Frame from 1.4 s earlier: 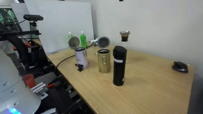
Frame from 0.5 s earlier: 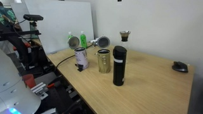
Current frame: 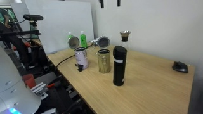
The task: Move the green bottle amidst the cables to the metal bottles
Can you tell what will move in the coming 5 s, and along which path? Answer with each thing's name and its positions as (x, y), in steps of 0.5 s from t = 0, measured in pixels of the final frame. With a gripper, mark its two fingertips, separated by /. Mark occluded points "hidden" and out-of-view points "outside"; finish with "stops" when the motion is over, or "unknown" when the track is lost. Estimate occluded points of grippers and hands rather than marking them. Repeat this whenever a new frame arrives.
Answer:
gripper: (119, 7)/(104, 8) (117, 8)/(101, 10) (101, 15)/(89, 16) (91, 21)/(81, 22) (92, 21)/(82, 21) (89, 20)/(79, 21) (86, 22)/(77, 23) (83, 23)/(75, 25) (82, 27)/(75, 28) (86, 31)/(80, 34) (88, 33)/(82, 35)

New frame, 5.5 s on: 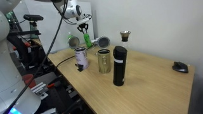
green bottle with white cap: (87, 40) (89, 36) (90, 33) (97, 29) (107, 30) (107, 35) (104, 41) (102, 45) stops
gripper: (86, 33)/(84, 34) (86, 33)/(84, 34) (88, 27)/(85, 27) (96, 21)/(93, 22) (108, 21)/(105, 22) (111, 25)/(108, 26) (106, 33)/(103, 33) (105, 37)/(102, 37) (104, 38)/(100, 37) (105, 35)/(98, 35) (105, 31)/(97, 31)

